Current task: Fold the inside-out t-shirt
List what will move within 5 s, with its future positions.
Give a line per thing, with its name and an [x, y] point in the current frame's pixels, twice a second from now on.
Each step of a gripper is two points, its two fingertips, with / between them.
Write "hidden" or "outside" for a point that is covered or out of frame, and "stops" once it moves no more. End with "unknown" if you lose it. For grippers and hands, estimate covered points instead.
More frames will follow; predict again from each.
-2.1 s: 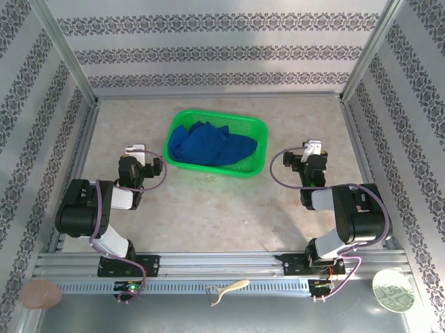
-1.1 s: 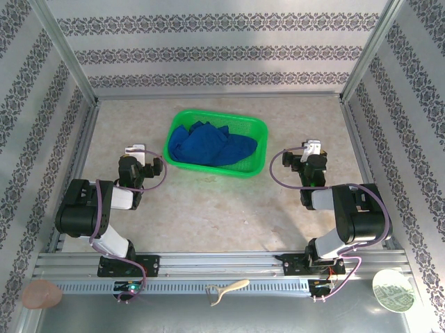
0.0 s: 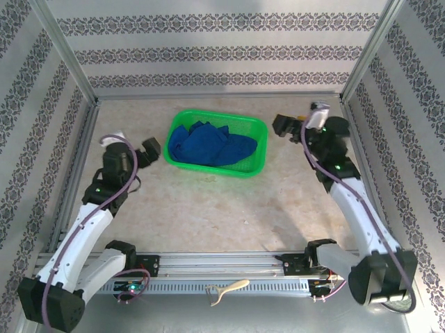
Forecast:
green plastic basket: [216, 143] [219, 140] [255, 135] [304, 136] [306, 136] [306, 136] [306, 136] [306, 136] [312, 134] [327, 130] [333, 127]
blue t-shirt: [209, 146] [212, 142] [247, 135] [294, 133] [297, 133] [297, 133] [297, 133] [297, 133] [303, 132] [317, 129] [324, 127]
robot's left gripper: [130, 152]/[152, 141] [168, 184]/[190, 175] [199, 150]/[219, 143] [220, 131]/[240, 126] [195, 135]/[216, 131] [180, 157]/[201, 151] [177, 158]/[198, 151] [177, 161]/[198, 155] stops
robot's right gripper: [277, 115]/[297, 118] [230, 135]/[248, 138] [251, 144]/[271, 153] [277, 116]/[299, 126] [250, 128]/[267, 136] [232, 133]/[252, 139] [262, 122]/[280, 129] [254, 117]/[275, 122] [234, 136]/[254, 140] [265, 128]/[284, 135] [267, 116]/[284, 125]

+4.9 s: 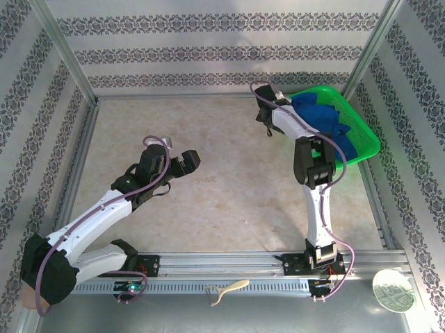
blue t-shirt: [323, 128] [327, 126] [328, 126] [328, 126] [329, 122] [330, 117] [279, 96] [231, 127] [214, 142] [216, 140] [221, 133]
robot's left gripper: [175, 164]/[196, 156] [174, 164]/[195, 157] [176, 166]/[197, 159] [182, 169]/[201, 162] [183, 168]/[202, 162] [182, 166]/[201, 160] [177, 155]/[197, 150] [173, 157]/[194, 150] [153, 162]/[175, 152] [150, 155]/[172, 146] [149, 154]/[171, 146]
robot's right gripper: [268, 118]/[285, 127] [277, 102]/[293, 112] [278, 82]/[295, 94] [322, 101]/[337, 118] [318, 120]/[319, 121] [324, 67]/[324, 67] [271, 32]/[271, 32] [207, 78]/[218, 85] [215, 161]/[233, 163] [199, 160]/[209, 160] [210, 109]/[211, 109]

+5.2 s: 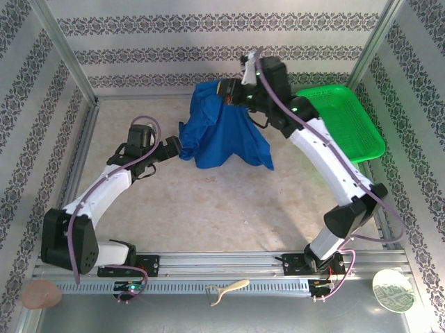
blue t-shirt: [222, 131] [227, 144] [233, 144] [249, 123] [240, 132] [231, 140] [222, 148] [222, 148] [222, 148] [219, 146] [210, 143]
robot's left gripper: [155, 153]/[176, 145] [178, 149]/[196, 143] [195, 161]/[210, 154] [198, 123]/[198, 123] [164, 72]/[164, 72] [175, 81]/[181, 77] [164, 111]/[184, 102] [176, 197]/[198, 193] [187, 187]/[204, 184] [198, 183]/[198, 183] [173, 159]/[174, 159]
robot's right gripper: [219, 88]/[219, 88] [228, 89]/[228, 89] [239, 90]/[240, 90] [269, 75]/[270, 75] [278, 83]/[278, 83] [260, 83]/[268, 90] [263, 155]/[277, 163] [267, 194]/[282, 201] [265, 193]/[276, 198] [266, 193]/[267, 193] [251, 167]/[251, 167]

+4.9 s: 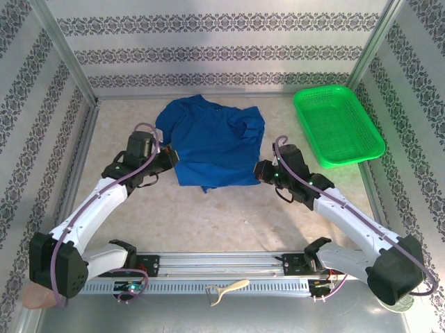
blue t-shirt: [212, 141] [207, 147] [206, 147] [206, 144] [208, 127] [211, 136] [213, 158] [213, 162] [213, 162] [216, 164] [214, 169]
robot's left gripper: [177, 157]/[177, 157] [162, 167]/[168, 164] [150, 188]/[170, 178] [156, 196]/[172, 187] [168, 114]/[168, 114] [169, 116]/[169, 116] [171, 148]/[182, 138] [160, 174]/[176, 169] [170, 171]/[179, 171] [168, 154]/[168, 154] [166, 186]/[166, 186]
robot's right gripper: [256, 169]/[256, 169] [225, 165]/[237, 167] [235, 198]/[251, 198] [227, 197]/[236, 197] [250, 125]/[250, 125] [261, 127]/[261, 127] [260, 141]/[272, 147] [245, 163]/[258, 166] [232, 161]/[245, 163] [249, 182]/[261, 186] [242, 162]/[253, 164]

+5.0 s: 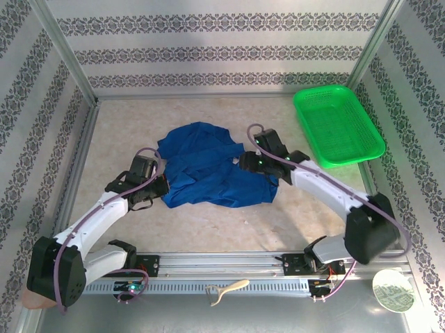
blue t-shirt: [214, 169] [214, 169] [213, 168] [211, 167] [212, 167] [216, 166] [217, 160] [217, 151] [216, 143] [217, 138] [220, 134]
robot's left gripper: [166, 186]/[166, 186] [167, 187]/[168, 187] [160, 186]/[172, 182] [157, 187]/[172, 183] [156, 198]/[164, 195] [160, 193]/[160, 193] [133, 51]/[133, 51] [105, 37]/[105, 37] [141, 39]/[142, 39] [125, 10]/[125, 10] [138, 76]/[138, 76]
robot's right gripper: [243, 162]/[254, 164] [228, 165]/[236, 165] [239, 159]/[239, 159] [260, 185]/[260, 185] [259, 185]/[260, 185] [259, 183]/[260, 183] [296, 69]/[296, 69] [346, 49]/[346, 49] [315, 44]/[315, 44] outside [289, 117]/[289, 117]

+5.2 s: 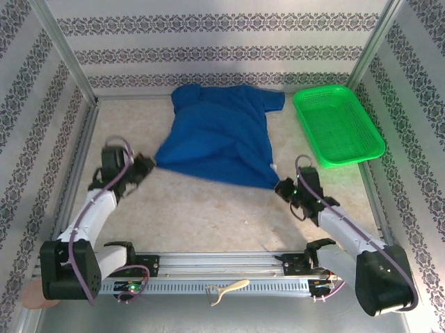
blue t-shirt: [220, 133] [218, 141] [216, 149] [216, 149] [225, 149] [231, 152] [233, 154] [233, 154] [232, 154] [231, 156] [230, 159]
robot's left gripper: [154, 161]/[154, 161] [151, 183]/[151, 183] [139, 187]/[152, 177] [148, 182]/[163, 174] [165, 190]/[166, 190] [158, 194]/[163, 192] [176, 199]/[190, 199] [183, 196]/[192, 195] [179, 187]/[179, 187] [163, 212]/[169, 211] [166, 203]/[181, 202]
robot's right gripper: [278, 185]/[278, 185] [283, 198]/[285, 200] [274, 185]/[287, 190] [228, 181]/[242, 178] [262, 186]/[262, 186] [274, 203]/[274, 203] [271, 192]/[271, 192] [274, 194]/[274, 195] [272, 194]/[272, 194] [271, 202]/[271, 202] [271, 200]/[271, 200]

